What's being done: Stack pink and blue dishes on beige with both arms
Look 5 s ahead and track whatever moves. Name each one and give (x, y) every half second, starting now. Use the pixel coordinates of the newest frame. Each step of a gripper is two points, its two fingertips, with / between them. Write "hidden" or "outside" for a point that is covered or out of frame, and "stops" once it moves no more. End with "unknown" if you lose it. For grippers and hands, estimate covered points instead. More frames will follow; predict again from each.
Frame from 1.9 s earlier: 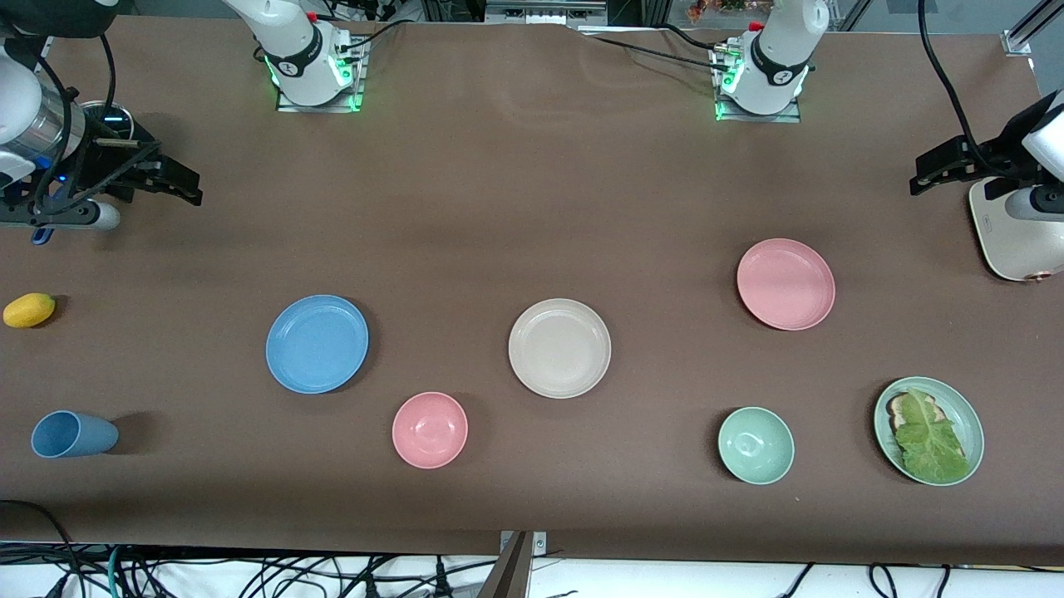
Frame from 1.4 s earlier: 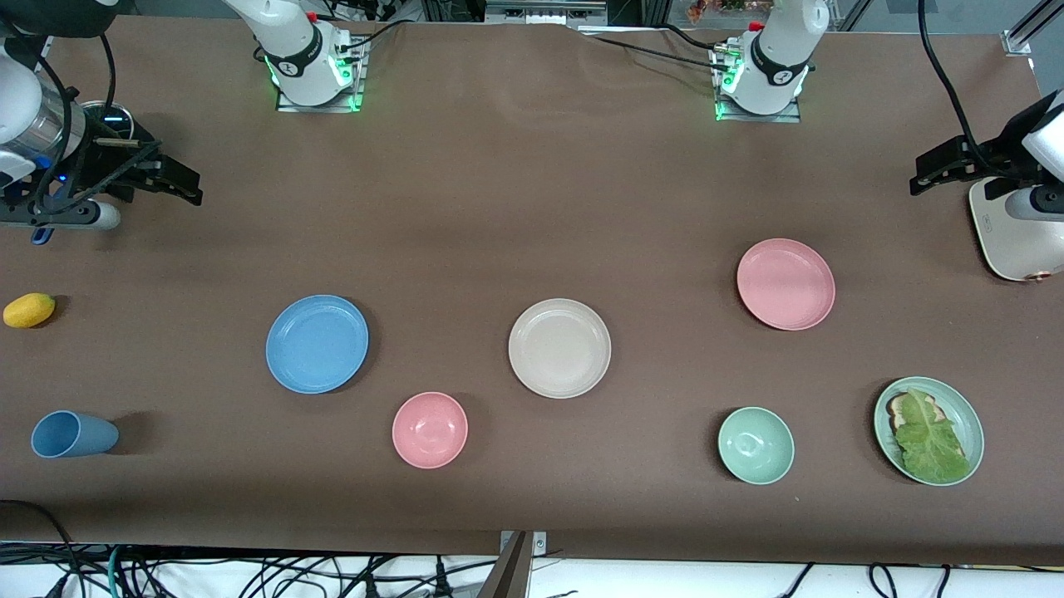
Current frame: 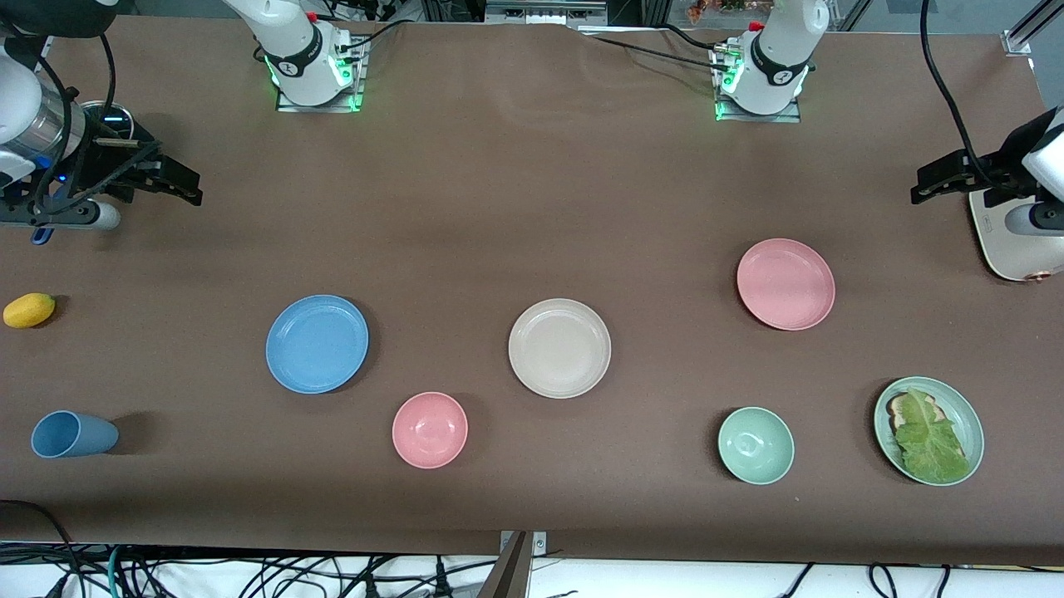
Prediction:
robot's left gripper: (915, 196)/(983, 199) (893, 233)/(956, 237) (866, 277)/(923, 280) (884, 296)/(936, 297) (885, 297)/(932, 302) (864, 300)/(906, 308) (845, 305)/(884, 313) (832, 309)/(871, 319) (819, 304)/(854, 316) (811, 298)/(843, 312) (801, 285)/(833, 298)
robot's right gripper: (134, 197)/(196, 199) (134, 198)/(196, 200) (132, 199)/(194, 201) (131, 199)/(193, 201) (131, 199)/(193, 201) (127, 206)/(190, 208) (122, 217)/(186, 219) (121, 219)/(185, 221) (121, 219)/(184, 221) (115, 220)/(179, 222) (112, 220)/(176, 222)

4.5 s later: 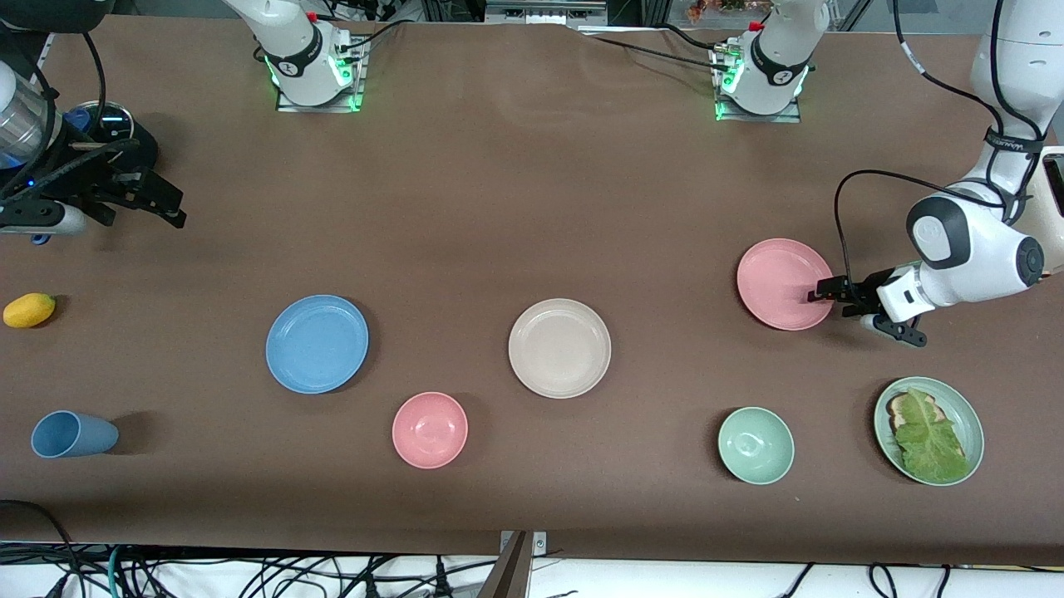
pink plate: (785, 284) (781, 283) (778, 282) (775, 281) (779, 276) (792, 284) (737, 295) (665, 306) (601, 316) (575, 325) (566, 337)
robot's left gripper: (810, 298)/(842, 312) (801, 283)/(833, 296) (808, 280)/(834, 290) (816, 286)/(819, 287) (819, 288)/(820, 289) (850, 296)/(852, 297) (798, 295)/(801, 296) (713, 299)/(715, 299) (650, 307)/(653, 307) (624, 313)/(626, 313) (614, 323)/(616, 323)
robot's right gripper: (115, 220)/(179, 222) (112, 220)/(176, 222) (112, 220)/(176, 222) (113, 221)/(177, 224) (113, 221)/(177, 224) (113, 222)/(177, 224) (114, 222)/(177, 225) (116, 224)/(179, 226) (133, 232)/(195, 234) (174, 272)/(230, 269) (213, 320)/(262, 314)

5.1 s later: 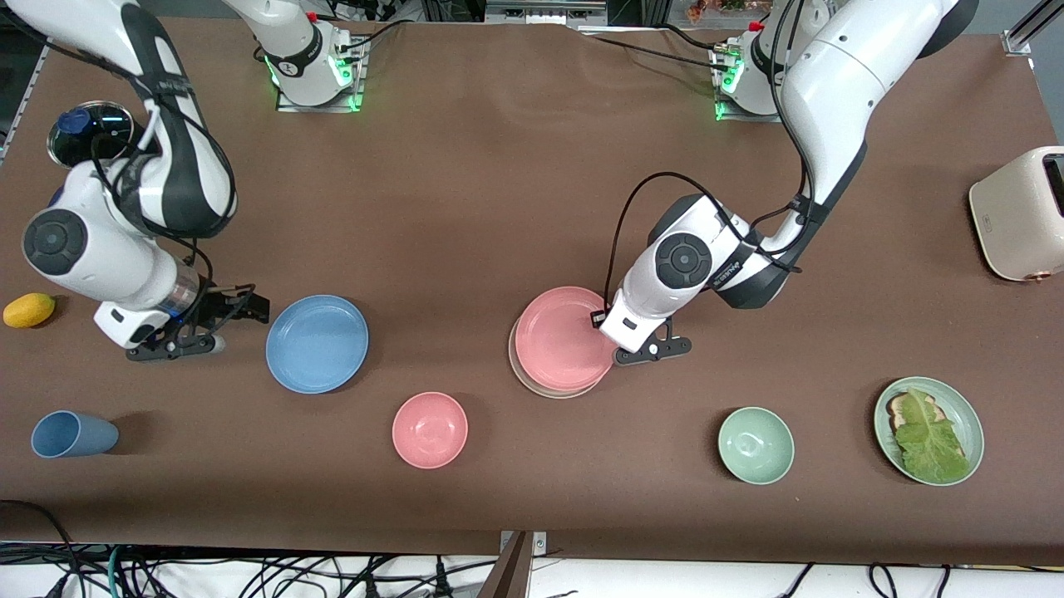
blue plate: (317, 344) (317, 344) (314, 343) (318, 342) (333, 340) (347, 339) (403, 327) (493, 309) (544, 314) (557, 333) (559, 347)
robot's left gripper: (614, 324)/(616, 324) (615, 331)/(620, 330) (614, 348)/(638, 344) (661, 342)/(713, 339) (755, 338)/(809, 344) (829, 340)/(885, 345) (875, 295)/(938, 299) (905, 244)/(976, 248) (881, 200)/(949, 206) (887, 170)/(959, 176) (877, 181)/(941, 187)
robot's right gripper: (215, 324)/(264, 318) (244, 354)/(288, 350) (253, 352)/(285, 349) (266, 350)/(275, 350) (265, 350)/(271, 349) (279, 347)/(281, 347) (343, 333)/(346, 332) (447, 300)/(449, 301) (499, 300)/(501, 301) (514, 315)/(516, 316) (513, 330)/(515, 331)

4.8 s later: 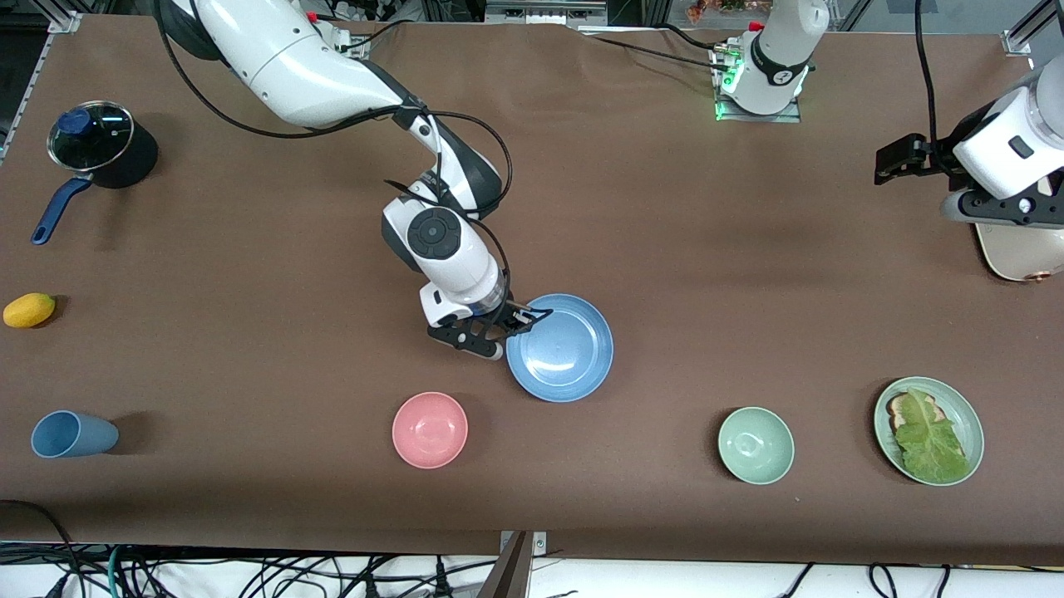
robot's right gripper: (511, 330)/(514, 331) (513, 329)/(517, 331) (497, 331)/(521, 338) (430, 336)/(475, 347) (351, 331)/(400, 343) (243, 296)/(297, 302) (140, 242)/(200, 251) (130, 227)/(189, 233) (143, 221)/(203, 226) (137, 221)/(197, 226) (131, 223)/(193, 225)

